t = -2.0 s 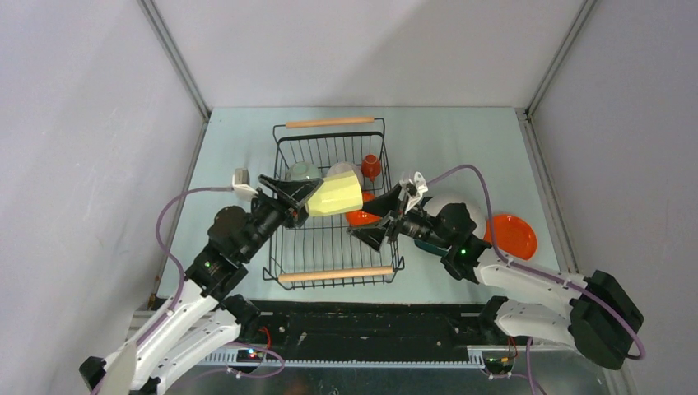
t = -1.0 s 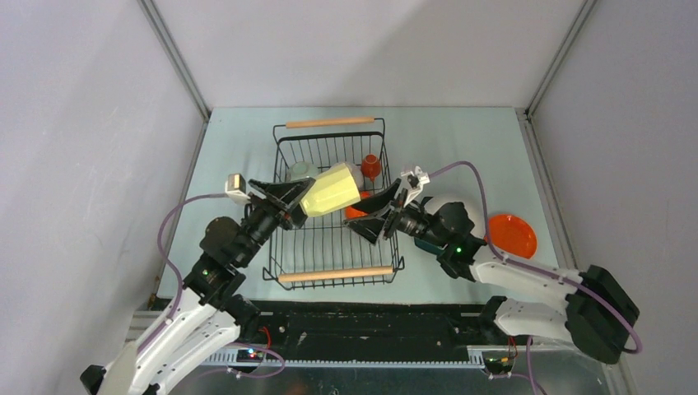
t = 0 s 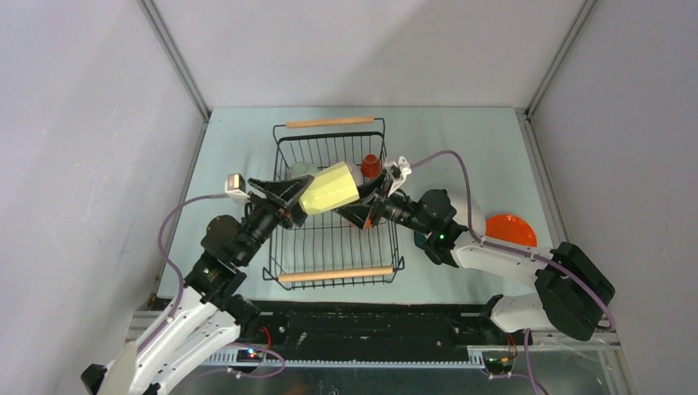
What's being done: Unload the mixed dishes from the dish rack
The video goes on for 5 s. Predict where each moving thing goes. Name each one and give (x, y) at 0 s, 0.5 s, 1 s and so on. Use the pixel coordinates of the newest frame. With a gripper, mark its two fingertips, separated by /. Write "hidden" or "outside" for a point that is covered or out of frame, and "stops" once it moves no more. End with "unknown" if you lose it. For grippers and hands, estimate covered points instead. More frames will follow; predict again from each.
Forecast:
yellow mug: (328, 189) (330, 187) (350, 188) (376, 190) (404, 174) (422, 153) (425, 144) (416, 148) (412, 167) (408, 184) (396, 196)
robot's left gripper: (318, 192)/(313, 177) (318, 188)/(311, 173) (319, 189)/(319, 169) (296, 188)/(305, 169) (279, 190)/(298, 175) (267, 197)/(290, 182) (266, 194)/(291, 179) (270, 193)/(295, 179) (299, 178)/(324, 168) (360, 166)/(380, 162) (381, 187)/(394, 184)
robot's right gripper: (332, 206)/(339, 194) (338, 196)/(340, 192) (366, 191)/(368, 188) (387, 185)/(390, 183) (430, 164)/(434, 163) (449, 149)/(452, 149) (431, 117)/(434, 117) (418, 130)/(422, 130) (429, 135)/(434, 133) (414, 173)/(418, 169) (402, 191)/(405, 186)

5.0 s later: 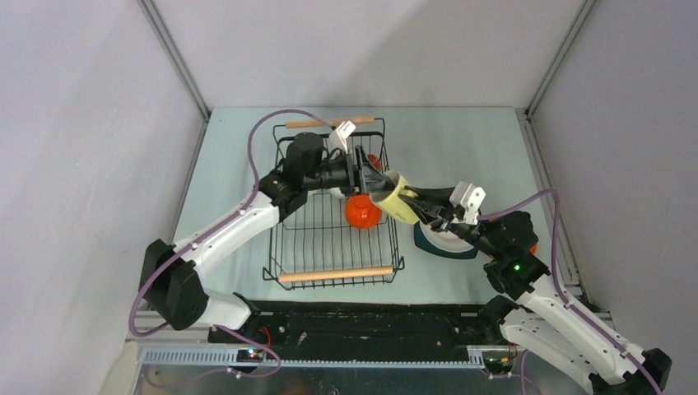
yellow mug: (395, 197) (389, 198) (317, 176) (237, 162) (231, 191) (231, 210) stops
robot's left gripper: (384, 189)/(394, 187) (390, 197)/(390, 197) (328, 172)/(328, 172) (208, 165)/(208, 165) (217, 210)/(217, 210) (221, 224)/(221, 224) (219, 229)/(226, 217) (215, 237)/(229, 209) (217, 237)/(231, 210) (222, 242)/(238, 215) (222, 242)/(238, 215)
robot's right gripper: (402, 191)/(405, 186) (400, 202)/(409, 188) (431, 189)/(463, 176) (455, 185)/(489, 188) (458, 184)/(492, 189) (450, 188)/(483, 192) (406, 190)/(437, 185) (351, 192)/(382, 178) (331, 204)/(356, 185) (346, 213)/(366, 191) (349, 217)/(366, 193)

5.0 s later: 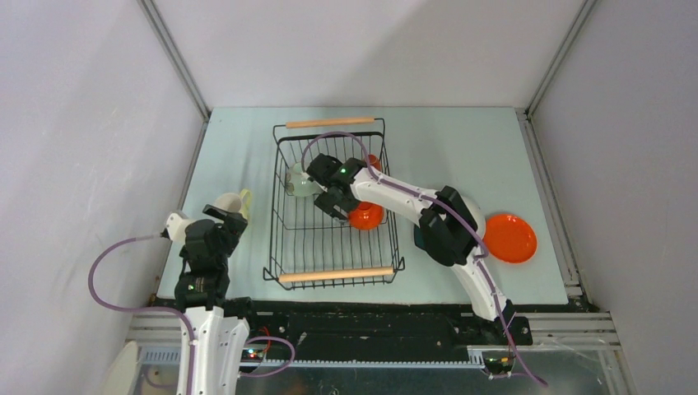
orange bowl: (365, 213) (365, 214) (367, 215) (364, 215) (361, 212) (359, 206) (350, 208) (347, 210) (348, 211) (343, 210) (284, 197)
robot's left gripper: (222, 242)/(237, 215) (222, 242)/(237, 216) (222, 243)/(238, 217) (222, 243)/(238, 217) (223, 243)/(238, 217) (225, 240)/(241, 215) (248, 217)/(264, 201) (307, 210)/(316, 214) (336, 212)/(340, 217) (350, 215)/(350, 215) (314, 194)/(314, 194)
robot's right gripper: (349, 216)/(366, 193) (344, 213)/(365, 192) (355, 214)/(376, 199) (357, 210)/(370, 203) (358, 209)/(371, 201) (355, 201)/(370, 194) (352, 204)/(366, 196) (358, 213)/(368, 204) (359, 214)/(369, 206) (362, 214)/(369, 206) (395, 210)/(419, 198)

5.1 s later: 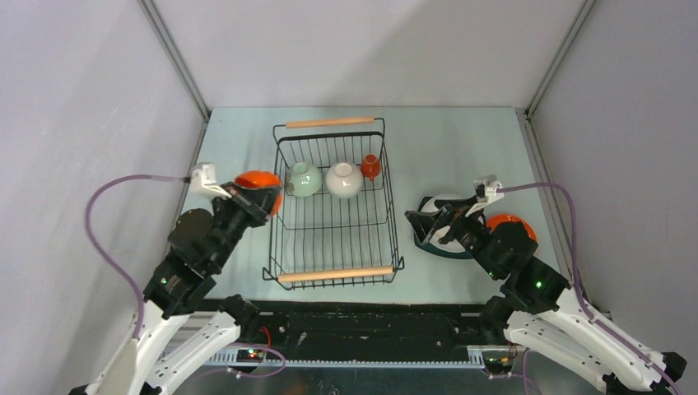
orange bowl: (260, 192) hidden (230, 255) (231, 254) (230, 251) stops
robot's left gripper: (280, 186)/(280, 186) (239, 226)/(239, 226) (241, 240)/(241, 240) (242, 240)/(242, 240) (240, 245)/(245, 241) (232, 249)/(248, 231) (228, 247)/(249, 223) (229, 243)/(249, 218) (240, 216)/(262, 197) (276, 190)/(302, 180) (295, 175)/(325, 168)
robot's right gripper: (406, 211)/(433, 201) (422, 210)/(453, 205) (425, 209)/(457, 206) (431, 207)/(464, 207) (435, 211)/(467, 212) (438, 216)/(470, 220) (440, 217)/(471, 222) (440, 217)/(471, 222) (433, 219)/(464, 219) (424, 220)/(454, 216) (413, 220)/(443, 214)

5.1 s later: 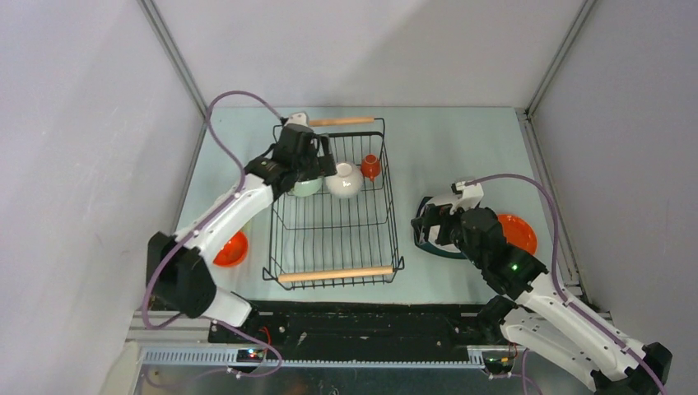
white bowl: (344, 180) (344, 180) (344, 180) (344, 180) (344, 182) (344, 187) (343, 193) stops
robot's left gripper: (303, 171)/(333, 165) (325, 161)/(354, 160) (330, 165)/(356, 163) (331, 166)/(354, 164) (334, 168)/(354, 166) (339, 168)/(349, 167) (330, 177)/(353, 175) (324, 185)/(353, 183) stops
robot's right gripper: (414, 220)/(444, 214) (420, 220)/(451, 216) (426, 220)/(458, 218) (427, 220)/(459, 219) (428, 219)/(460, 218) (430, 218)/(461, 218) stops

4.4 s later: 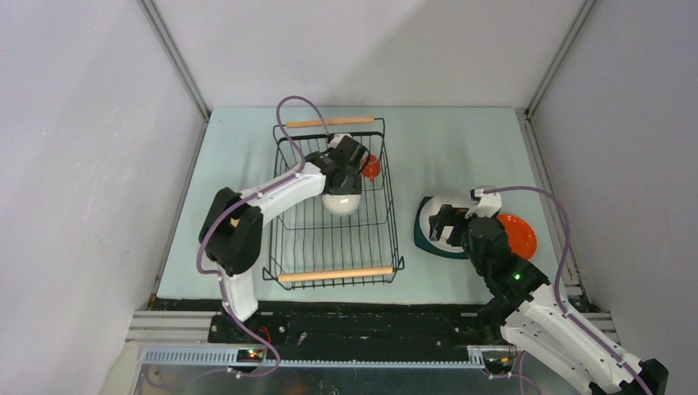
white bowl: (341, 197) (341, 197) (341, 197) (340, 195) (337, 191) (334, 191) (331, 192) (331, 181) (332, 177) (332, 179) (341, 188)
robot's left gripper: (330, 190)/(353, 190) (328, 185)/(351, 185) (333, 185)/(351, 184) (334, 183)/(350, 183) (329, 177)/(345, 176) (326, 177)/(342, 177) (323, 179)/(339, 178) (319, 170)/(335, 168) (311, 169)/(327, 165) (311, 170)/(326, 167) (316, 166)/(330, 163)
robot's right gripper: (432, 216)/(464, 218) (433, 216)/(465, 217) (434, 216)/(465, 218) (434, 216)/(466, 218) (434, 215)/(466, 217) (430, 217)/(460, 217) (413, 218)/(441, 213) (388, 199)/(410, 195) (378, 185)/(394, 187) (352, 177)/(360, 182) (339, 177)/(338, 180)

